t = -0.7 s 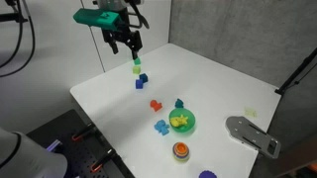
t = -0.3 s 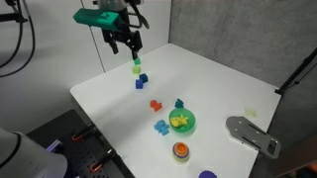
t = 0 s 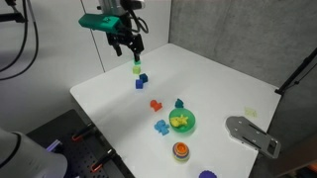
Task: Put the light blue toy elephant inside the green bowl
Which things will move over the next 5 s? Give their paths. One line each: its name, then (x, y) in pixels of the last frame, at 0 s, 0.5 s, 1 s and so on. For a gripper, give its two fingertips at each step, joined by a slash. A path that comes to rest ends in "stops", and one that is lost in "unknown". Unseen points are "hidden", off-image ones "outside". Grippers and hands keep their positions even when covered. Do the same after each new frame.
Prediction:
gripper: (137, 62)/(121, 57) (143, 69)/(130, 63) (151, 81)/(139, 75) (157, 100)/(147, 92) (160, 114)/(152, 104) (161, 117)/(154, 107) (163, 123)/(158, 113) (162, 128)/(159, 117) (162, 132)/(161, 120) (162, 131)/(161, 118) (164, 127)/(163, 121)

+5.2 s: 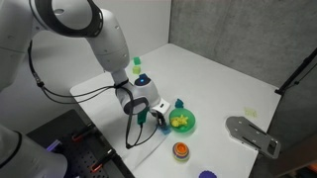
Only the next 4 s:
light blue toy elephant: (163, 127) (163, 121) (161, 109) (173, 109) (177, 114) (179, 117) stops
gripper: (164, 126)/(163, 121) (163, 120)/(162, 116) (162, 108)/(161, 105) (174, 107)/(173, 103) (182, 114)/(180, 107) (178, 110)/(173, 100) (170, 101)/(164, 91) (161, 95)/(154, 85) (151, 82)/(142, 71)

